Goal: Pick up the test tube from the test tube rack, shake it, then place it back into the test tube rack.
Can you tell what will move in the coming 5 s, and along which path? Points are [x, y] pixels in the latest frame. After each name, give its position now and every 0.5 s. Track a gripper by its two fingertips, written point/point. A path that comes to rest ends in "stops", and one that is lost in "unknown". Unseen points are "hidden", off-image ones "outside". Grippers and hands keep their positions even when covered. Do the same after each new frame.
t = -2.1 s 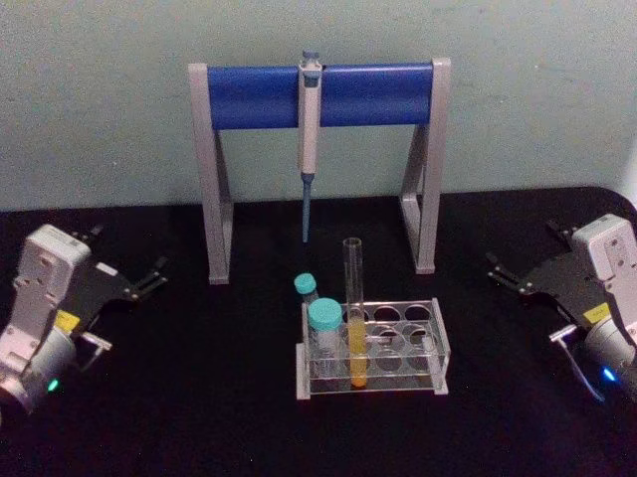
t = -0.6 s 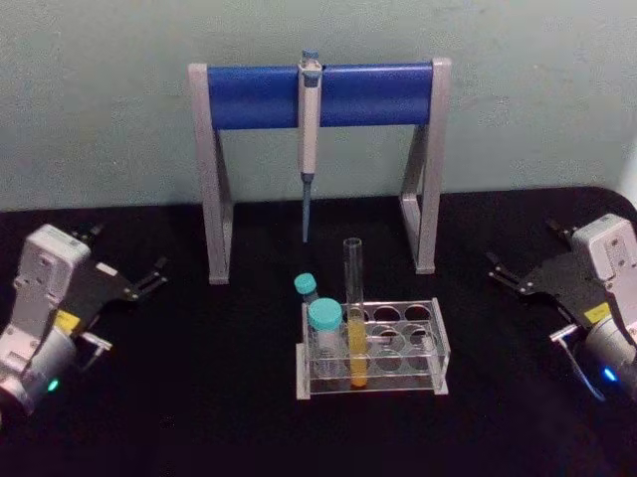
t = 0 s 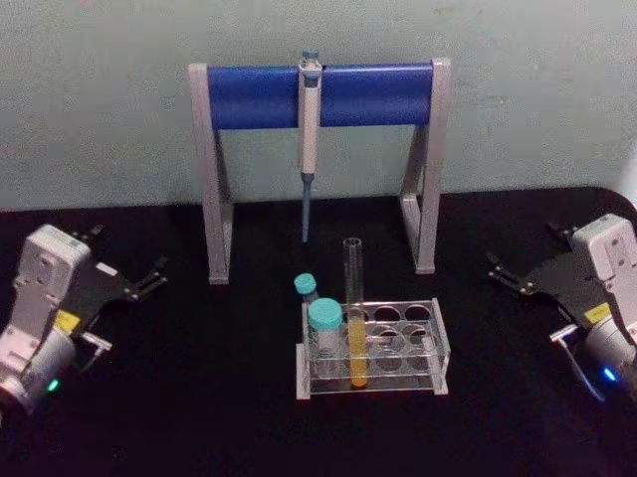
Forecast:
robot's right gripper: [494, 255]/[550, 223] [488, 266]/[544, 235] [445, 304]/[499, 271] [399, 320]/[446, 286] [355, 301]/[398, 265] [330, 288]/[371, 252] [323, 290]/[363, 255] [324, 290]/[364, 255] [331, 281]/[355, 260] [340, 276]/[350, 267] [341, 276]/[350, 267]

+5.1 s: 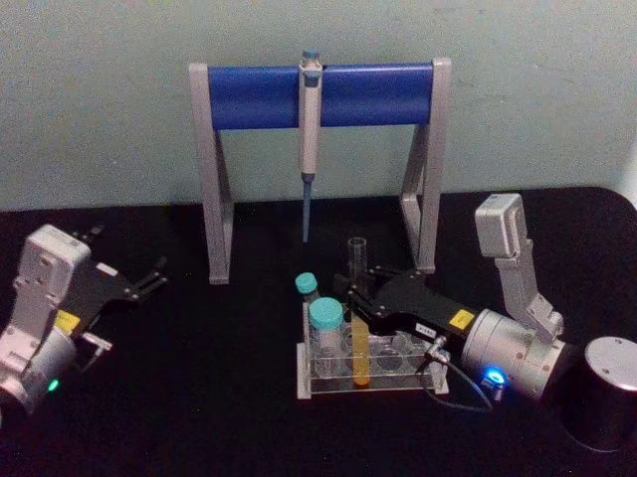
glass test tube with orange liquid: [359, 313] [355, 303] [352, 293] [349, 276] [356, 228] [366, 210] [378, 228] [374, 237] [363, 225] [378, 230] [391, 255]
robot's right gripper: [341, 276]/[350, 267] [339, 277]/[348, 268] [327, 277]/[337, 267] [330, 244]/[340, 233] [336, 192]/[347, 180] [347, 174]/[358, 164] [381, 179]/[392, 170] [347, 208]/[357, 198] [343, 188]/[354, 178] [377, 185]/[389, 176] [375, 217]/[386, 207]

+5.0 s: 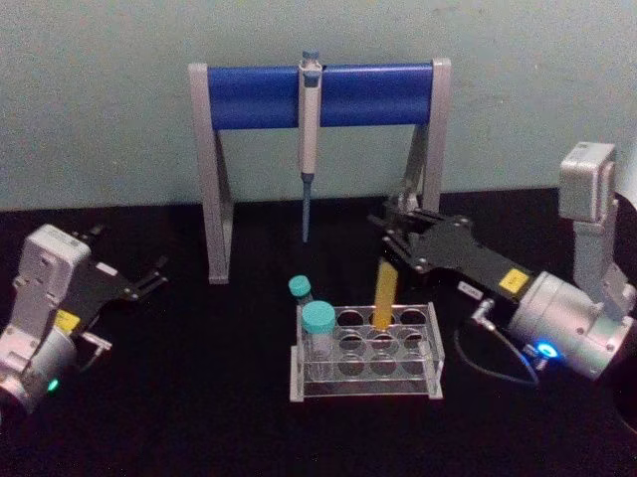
glass test tube with orange liquid: [391, 255] [369, 240] [383, 224] [402, 228] [398, 251] [358, 240] [376, 221] [379, 221] [366, 234] [358, 267] [358, 277]
robot's right gripper: [375, 217]/[386, 207] [351, 200]/[362, 190] [364, 188]/[375, 178] [394, 187]/[405, 178] [376, 223]/[387, 213] [334, 199]/[344, 189] [361, 186]/[372, 176] [362, 185]/[373, 176] [351, 197]/[361, 187] [338, 235]/[347, 223] [338, 252]/[347, 240]

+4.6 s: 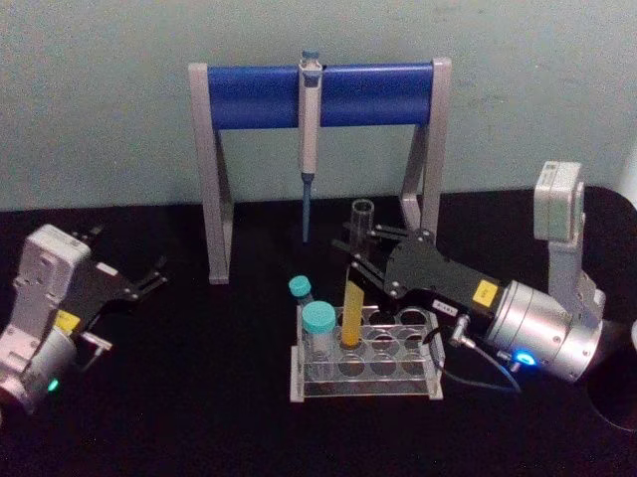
glass test tube with orange liquid: [356, 274] [358, 278] [360, 281] [361, 288] [359, 299] [358, 311] [356, 318] [351, 317] stops
robot's right gripper: [338, 241]/[347, 229] [337, 251]/[346, 239] [342, 248]/[351, 237] [344, 252]/[353, 241] [342, 265]/[351, 254] [340, 279]/[349, 268] [339, 287]/[349, 277] [338, 289]/[349, 277] [328, 297]/[356, 267] [324, 303]/[362, 261] [347, 227]/[392, 181]

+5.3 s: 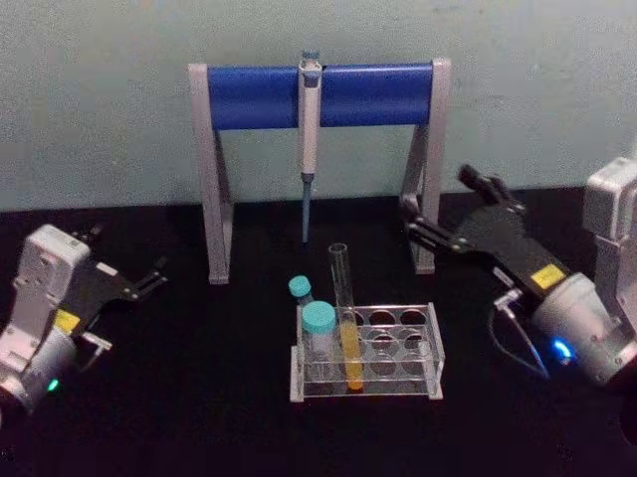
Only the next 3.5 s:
robot's right gripper: [412, 203]/[470, 170] [460, 254]/[520, 241] [455, 289]/[512, 278] stops

